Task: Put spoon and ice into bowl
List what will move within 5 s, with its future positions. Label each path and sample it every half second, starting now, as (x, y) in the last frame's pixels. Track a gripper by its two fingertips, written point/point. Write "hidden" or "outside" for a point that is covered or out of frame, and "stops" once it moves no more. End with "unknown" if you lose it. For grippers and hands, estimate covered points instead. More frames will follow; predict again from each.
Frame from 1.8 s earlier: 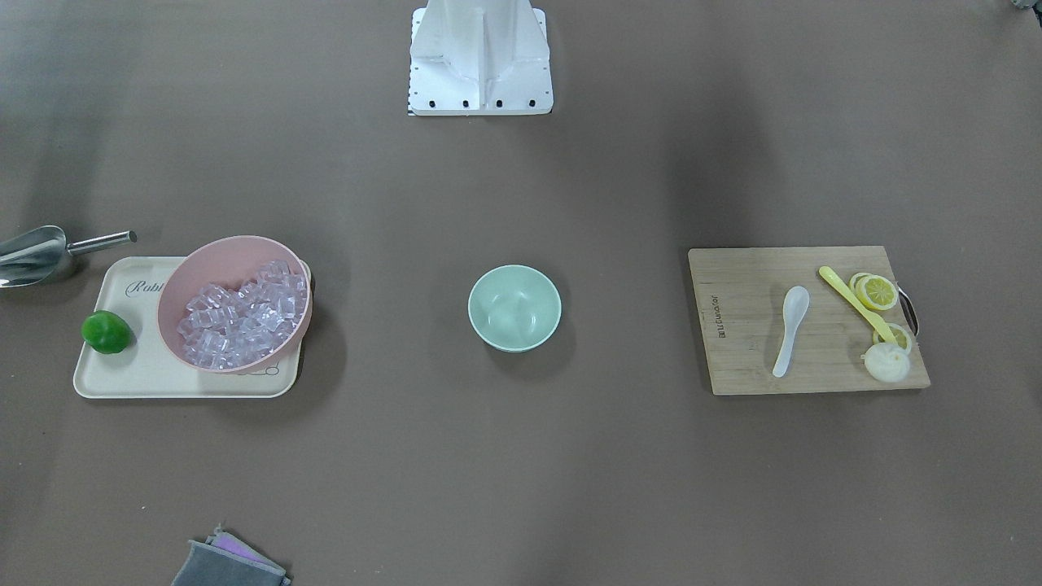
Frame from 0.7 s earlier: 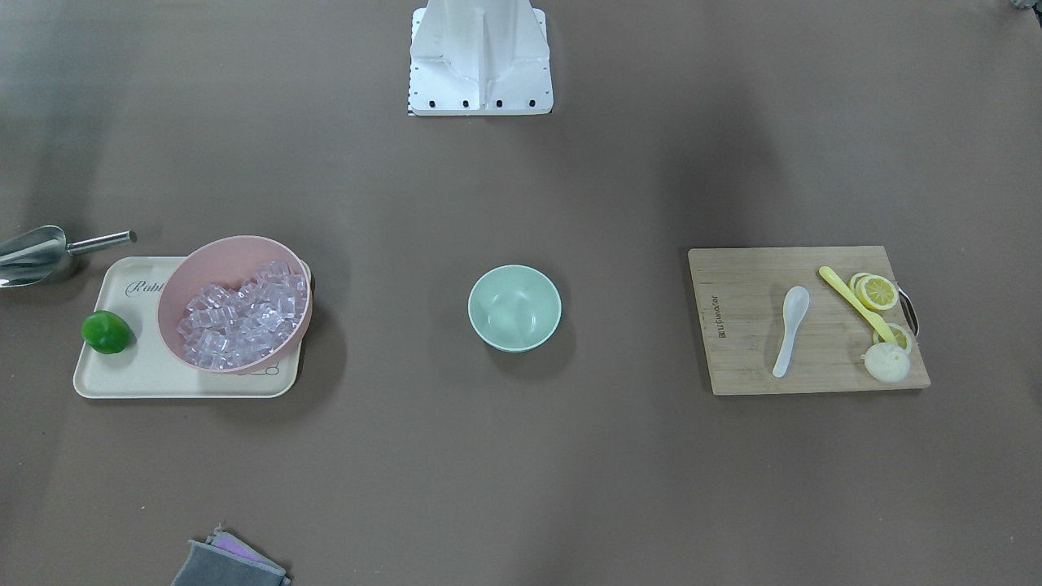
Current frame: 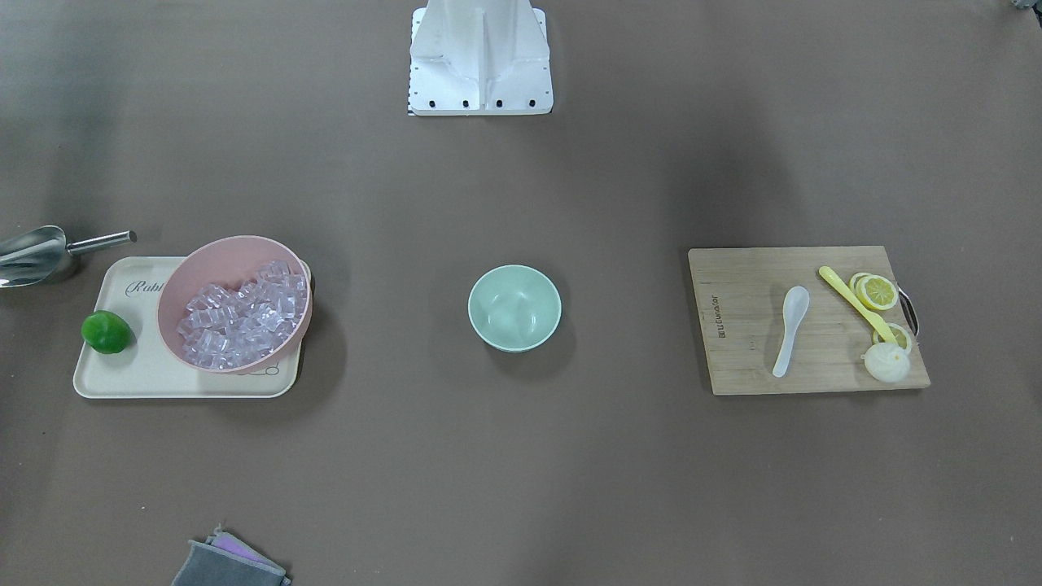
white spoon: (791, 327) (791, 327) (791, 327) (791, 327) (791, 327) (791, 328) (792, 329) (792, 330) (791, 330) (787, 329) (694, 313)
robot's left gripper: outside outside (1038, 272)/(969, 236) (931, 317)/(873, 280) (851, 337)/(797, 307) (823, 354)/(783, 333) (811, 351)/(780, 334) (808, 350)/(779, 334) (801, 347)/(783, 338) (784, 340)/(780, 339) (721, 315)/(718, 313)
robot's right gripper: outside outside outside (104, 222)/(25, 246) (178, 247)/(100, 257) (205, 248)/(128, 257) stops

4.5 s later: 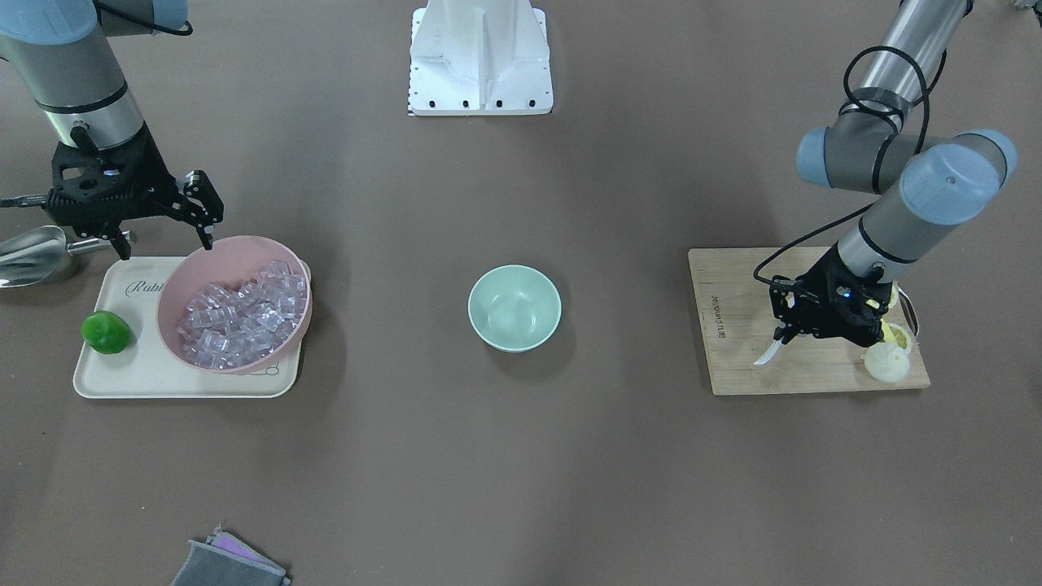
white spoon: (786, 329) (687, 312) (587, 296) (513, 288) (512, 305) (511, 323) stops
robot's left gripper: (781, 340)/(778, 338) (713, 312)/(710, 310) (571, 286)/(568, 284) (518, 295)/(514, 293) (513, 329)/(509, 328) (521, 340)/(510, 337) (559, 334)/(504, 316) (759, 358)/(702, 330) (995, 366)/(926, 331) outside/(979, 321) outside/(979, 319)
robot's right gripper: (208, 249)/(132, 257) (212, 250)/(136, 258) (219, 252)/(144, 260) (222, 252)/(148, 261) (224, 252)/(150, 261) (234, 253)/(160, 262) (251, 257)/(180, 260) (261, 279)/(192, 275) (266, 307)/(203, 292) (283, 331)/(227, 314) (280, 333)/(238, 320)

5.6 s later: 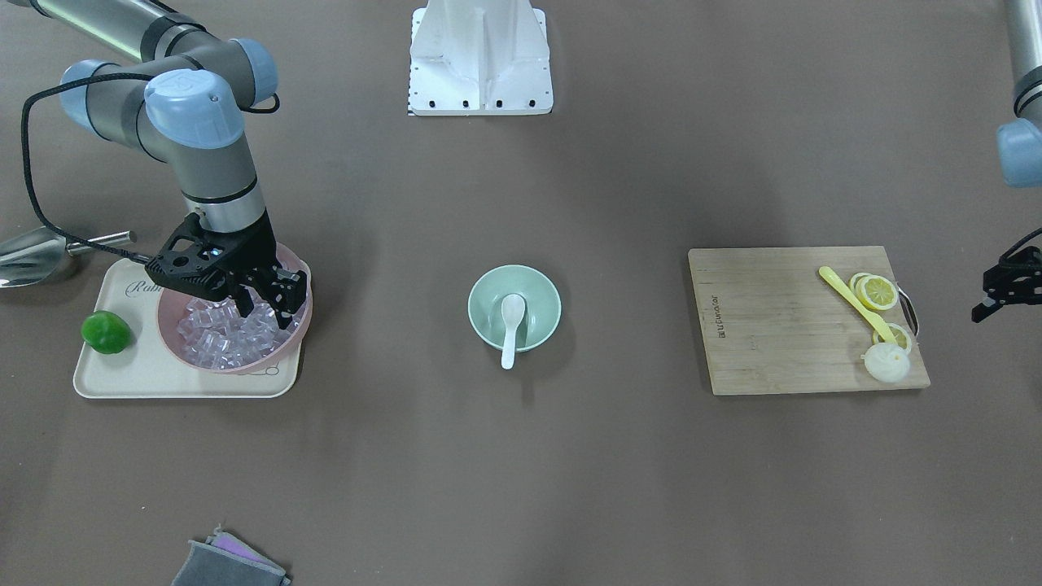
clear ice cube: (272, 316) (272, 316) (275, 315) (310, 310) (353, 305) (436, 296) (475, 297) (507, 301) stops
robot's left gripper: outside/(978, 319) outside/(978, 319) outside/(978, 319) outside/(978, 319) outside/(978, 319) outside/(979, 316) outside/(979, 315) outside/(979, 315) outside/(981, 313) outside/(1021, 298) outside/(1028, 233)
robot's right gripper: (285, 328)/(249, 317) (284, 325)/(258, 318) (283, 322)/(266, 317) (293, 315)/(276, 312) (365, 305)/(347, 304) (445, 299)/(428, 298) (492, 304)/(475, 302) (517, 306)/(500, 304) (533, 301)/(483, 294) (486, 302)/(426, 294) (408, 301)/(343, 297)

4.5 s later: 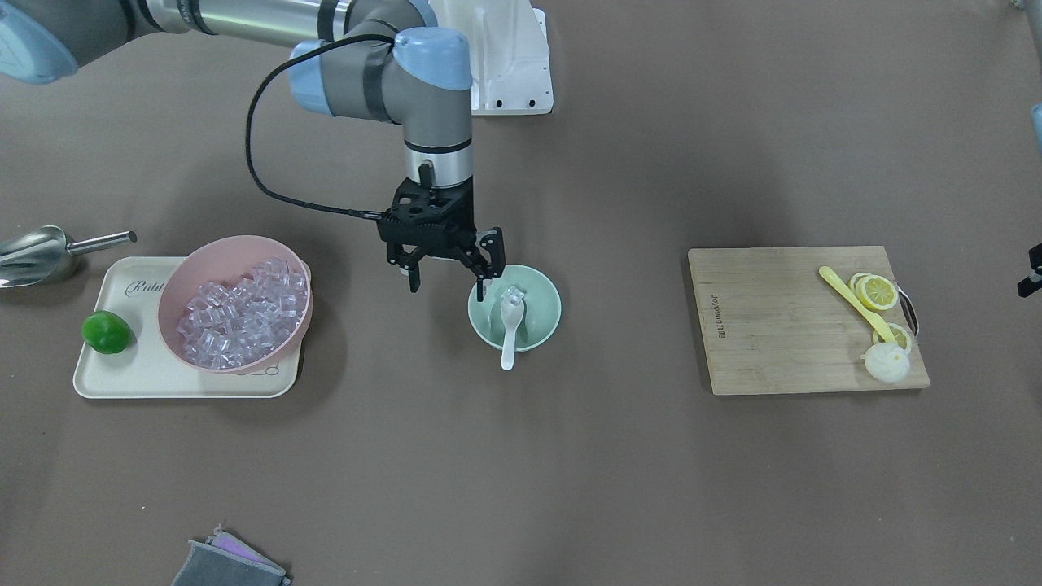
robot's left gripper: outside/(1023, 293) outside/(1028, 229) outside/(1025, 195) outside/(1034, 176) outside/(1038, 176) outside/(1035, 175) outside/(1035, 175) stops
robot's right gripper: (480, 302)/(419, 294) (403, 301)/(338, 297) (304, 295)/(233, 298) (86, 274)/(4, 283) outside outside outside outside outside outside outside

